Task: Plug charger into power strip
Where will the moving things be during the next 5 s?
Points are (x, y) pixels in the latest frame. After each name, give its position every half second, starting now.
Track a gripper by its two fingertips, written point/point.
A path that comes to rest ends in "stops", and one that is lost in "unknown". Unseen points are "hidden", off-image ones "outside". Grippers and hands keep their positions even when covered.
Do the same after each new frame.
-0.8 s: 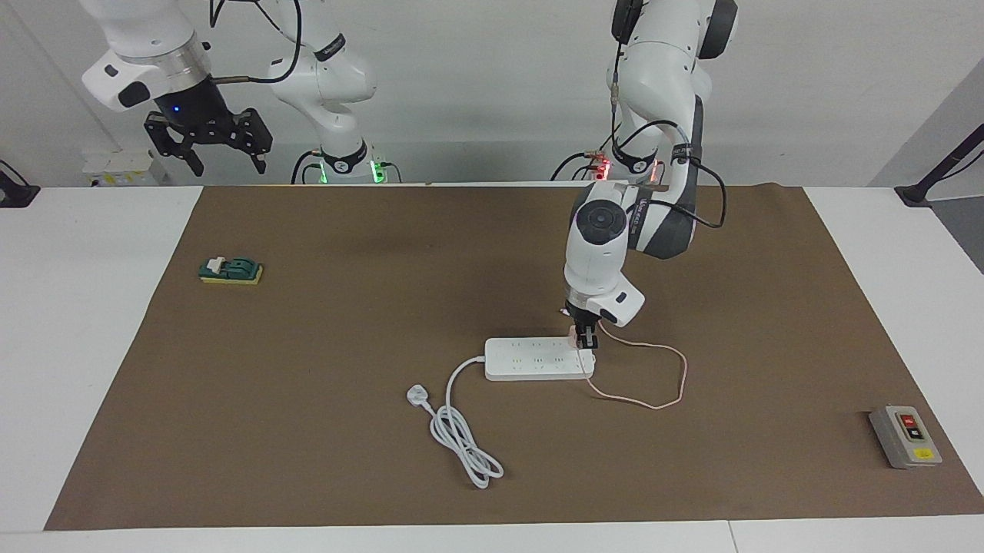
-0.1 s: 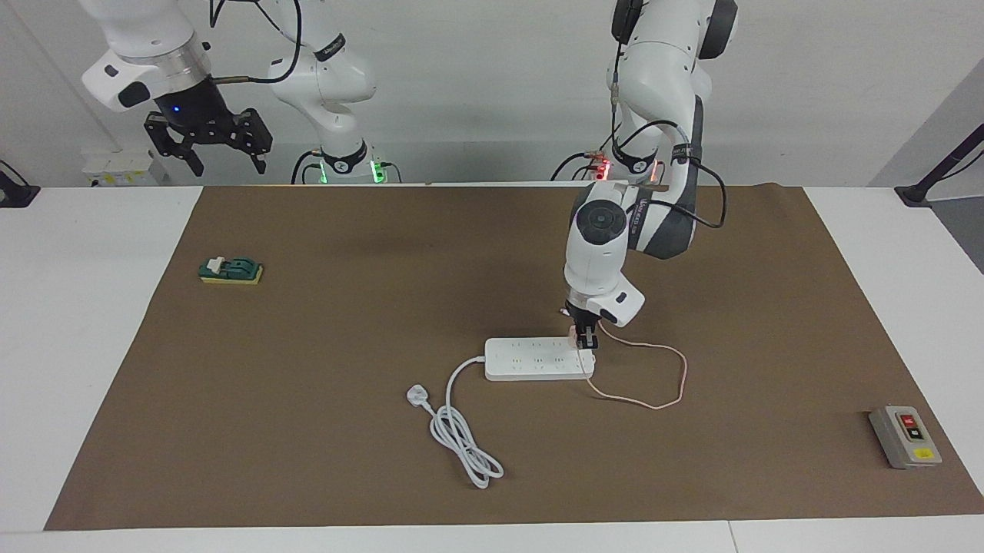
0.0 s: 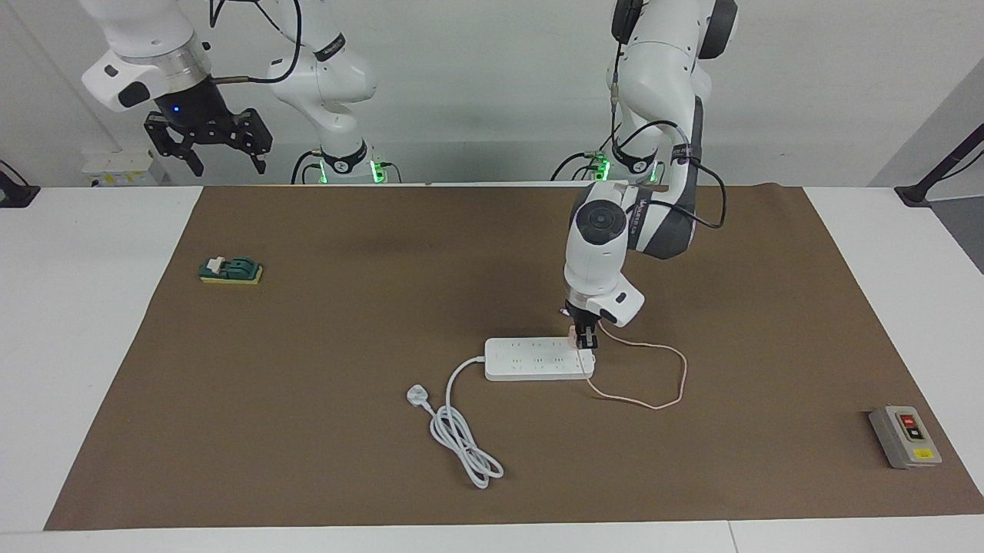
robot's left gripper: (582, 346)/(579, 333) (581, 348)/(579, 336) (581, 349)/(579, 335) (583, 356)/(578, 325) (610, 354)/(604, 323) (614, 335)/(609, 304) (648, 305)/(649, 274) (706, 271)/(723, 244) (749, 240)/(787, 221) (771, 188)/(817, 178) (758, 190)/(805, 181)

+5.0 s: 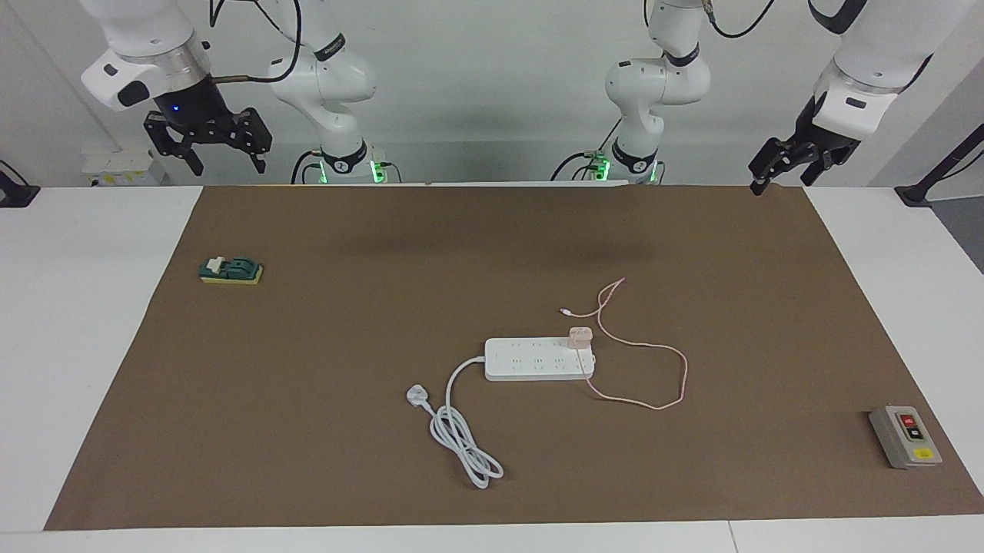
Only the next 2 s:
robot's left gripper: (759, 190)/(805, 181) (752, 197)/(798, 188) (743, 199)/(791, 194) stops

